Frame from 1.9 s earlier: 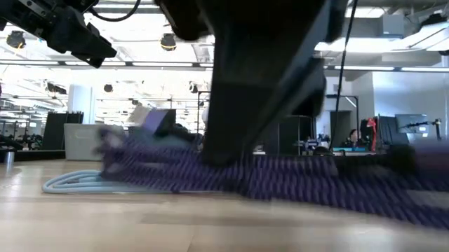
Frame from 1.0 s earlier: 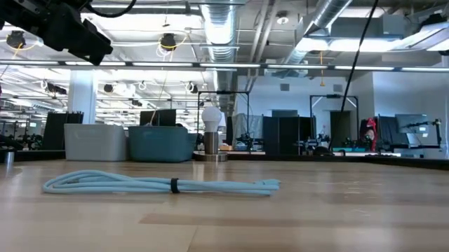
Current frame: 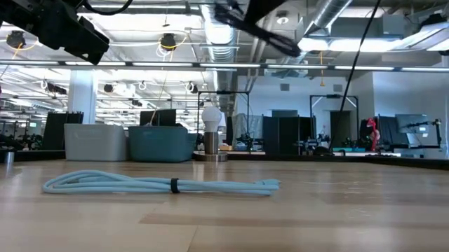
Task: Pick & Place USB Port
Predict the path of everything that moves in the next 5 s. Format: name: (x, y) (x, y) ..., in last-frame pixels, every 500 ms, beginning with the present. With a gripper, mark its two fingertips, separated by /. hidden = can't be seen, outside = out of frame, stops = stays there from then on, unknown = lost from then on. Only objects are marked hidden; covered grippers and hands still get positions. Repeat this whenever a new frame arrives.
purple braided USB cable: (256, 29) (217, 57) (191, 78) (173, 99) (168, 104) (166, 106) (147, 130) (149, 134) stops
robot's right gripper: (251, 23)/(251, 23) (217, 44)/(217, 44) (191, 72)/(191, 72) (168, 88)/(168, 88) (167, 106)/(167, 106) (162, 100)/(163, 101) (158, 91)/(163, 94) (170, 62)/(174, 67) (220, 38)/(221, 46) (233, 21)/(233, 25) (258, 33)/(258, 33)

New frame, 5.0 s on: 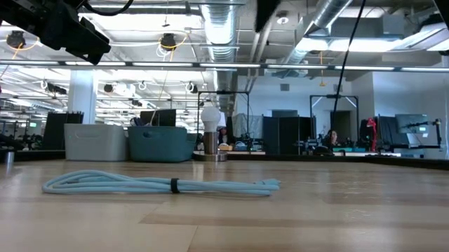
robot's left gripper: (106, 46)/(105, 46) (105, 46)/(105, 46) (115, 28)/(114, 27) (138, 58)/(138, 57) (164, 85)/(162, 84) (170, 92)/(166, 88) (168, 100)/(165, 90) (176, 132)/(171, 129) (193, 105)/(189, 99) (208, 66)/(205, 53) (197, 51)/(188, 30)
robot's right gripper: (256, 29)/(255, 30) (286, 52)/(286, 52) (311, 55)/(311, 55) (316, 62)/(316, 62) (315, 74)/(315, 74) stops

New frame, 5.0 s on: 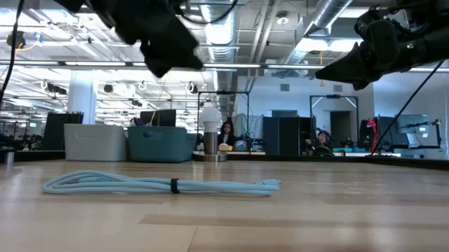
light blue USB cable: (161, 183) (161, 183) (161, 183) (161, 183) (160, 182) (160, 142) (165, 87) (146, 72) (120, 89) (102, 118) (94, 133)
robot's left gripper: (197, 54)/(189, 34) (197, 107)/(188, 91) (173, 148)/(162, 132) (158, 196)/(145, 188) (149, 199)/(148, 198) (169, 147)/(169, 147) (179, 69)/(179, 68) (156, 62)/(156, 62) (124, 84)/(124, 84) (115, 116)/(115, 116) (110, 134)/(110, 134)

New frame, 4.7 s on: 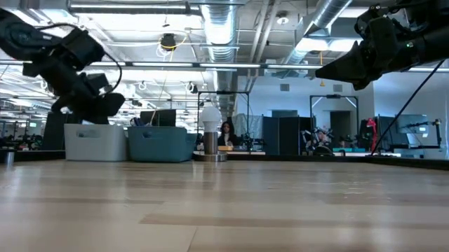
light blue USB cable: (95, 131) (94, 135) (93, 139) stops
robot's left gripper: (110, 125)/(111, 125) (110, 134)/(110, 134) (110, 131)/(115, 130) (116, 128)/(122, 126) (144, 101)/(147, 98) (147, 68)/(148, 64) (150, 23)/(147, 17) outside outside outside outside
robot's right gripper: (315, 73)/(315, 73) (315, 73)/(315, 73) (315, 73)/(315, 73) (315, 73)/(315, 73) (316, 58)/(316, 58) (329, 34)/(329, 34) (347, 3)/(347, 3) outside outside outside outside

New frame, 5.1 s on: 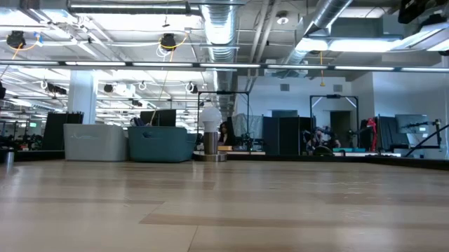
robot's left gripper: outside outside outside (103, 29)/(92, 23) (106, 35)/(96, 30) (106, 36)/(96, 30) (106, 37)/(96, 31) (106, 38)/(96, 33) (113, 46)/(105, 42) (115, 52)/(107, 47) (115, 51)/(107, 46)
robot's right gripper: outside outside outside outside outside (372, 17)/(371, 17) (366, 29)/(366, 29) (353, 43)/(353, 43) (350, 62)/(350, 62) stops

